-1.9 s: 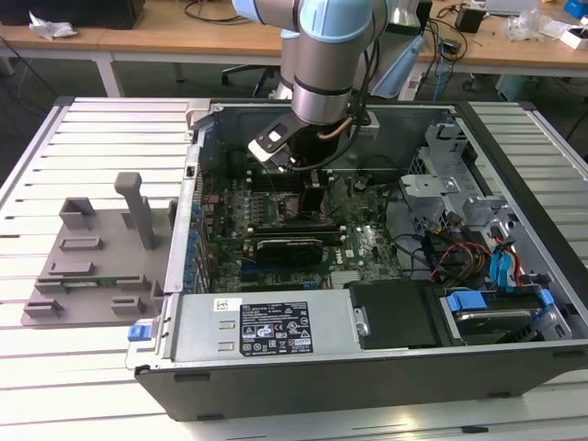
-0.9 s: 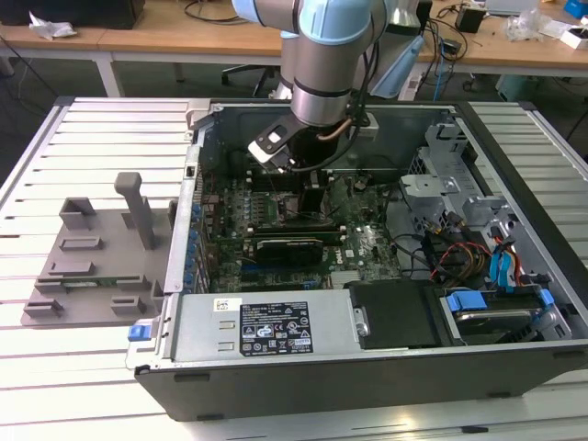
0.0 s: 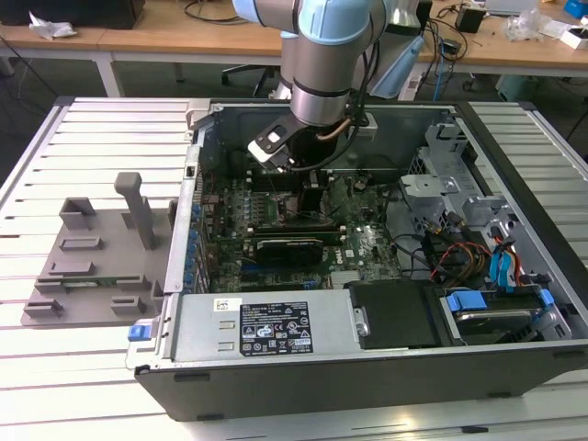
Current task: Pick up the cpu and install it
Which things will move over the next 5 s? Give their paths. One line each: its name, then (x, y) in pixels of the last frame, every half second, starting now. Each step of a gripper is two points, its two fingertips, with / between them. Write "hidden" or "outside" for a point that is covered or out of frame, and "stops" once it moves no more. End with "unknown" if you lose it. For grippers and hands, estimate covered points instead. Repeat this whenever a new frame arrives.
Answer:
gripper: (301, 218)/(297, 195) (302, 214)/(298, 191) (300, 209)/(298, 201) (299, 209)/(299, 209) (303, 210)/(303, 209) (306, 207)/(306, 207) (307, 203)/(307, 203) (307, 198)/(307, 198) (308, 195)/(308, 195) (308, 192)/(308, 192) (309, 189)/(309, 189)

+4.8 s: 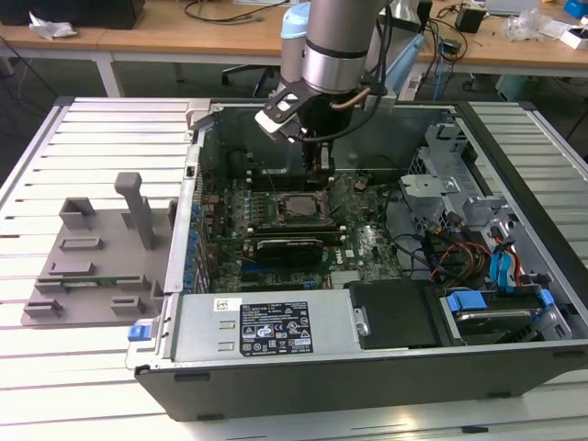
gripper: (308, 190)/(308, 190) (309, 187)/(309, 187) (309, 184)/(309, 183) (310, 180)/(310, 180) (310, 177)/(310, 176) (311, 171)/(311, 171) (311, 167)/(311, 167) (312, 163)/(312, 162) stops

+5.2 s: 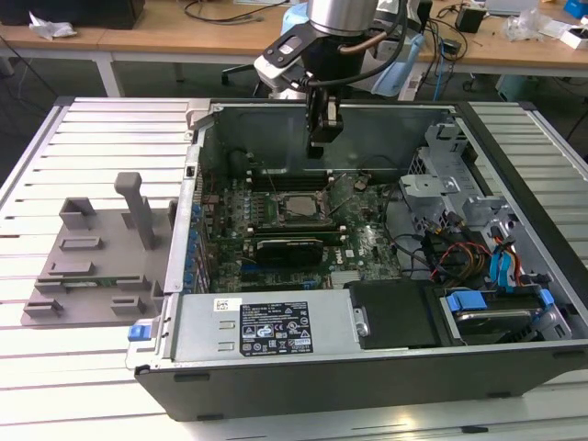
gripper: (313, 158)/(313, 158) (314, 158)/(314, 158) (326, 158)/(326, 157) (342, 158)/(342, 157) (349, 158)/(349, 157) (352, 160)/(352, 160) (355, 164)/(355, 163) (362, 166)/(362, 165) (368, 166)/(368, 166) (374, 167)/(374, 167) (375, 170)/(375, 170)

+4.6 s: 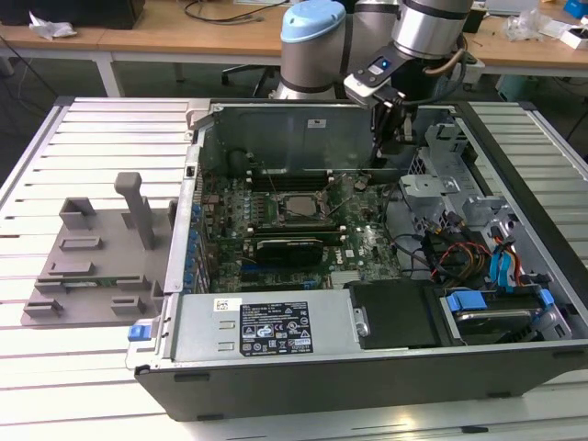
metal CPU socket load plate: (336, 195) (336, 195) (336, 195) (334, 194) (333, 194) (331, 194) (329, 193) (327, 193) stops
gripper: (375, 167)/(375, 167) (375, 172)/(375, 171) (371, 178)/(370, 178) (364, 185)/(363, 185) (357, 187)/(357, 187) (350, 187)/(350, 187) (345, 188)/(345, 187) (343, 188)/(343, 187) (340, 188)/(340, 187) stops

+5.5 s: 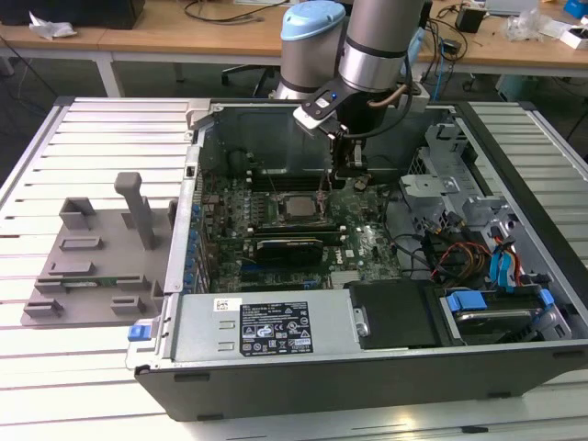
metal CPU socket load plate: (322, 193) (322, 193) (313, 199) (301, 207) stops
gripper: (334, 188)/(334, 188) (333, 188)/(333, 188) (330, 188)/(330, 188) (328, 188)/(328, 188) (327, 188)/(327, 188) (322, 188)/(322, 188) (319, 190)/(319, 190) (316, 198)/(316, 197) (304, 203)/(304, 203) (291, 205)/(291, 205) (286, 206)/(286, 206)

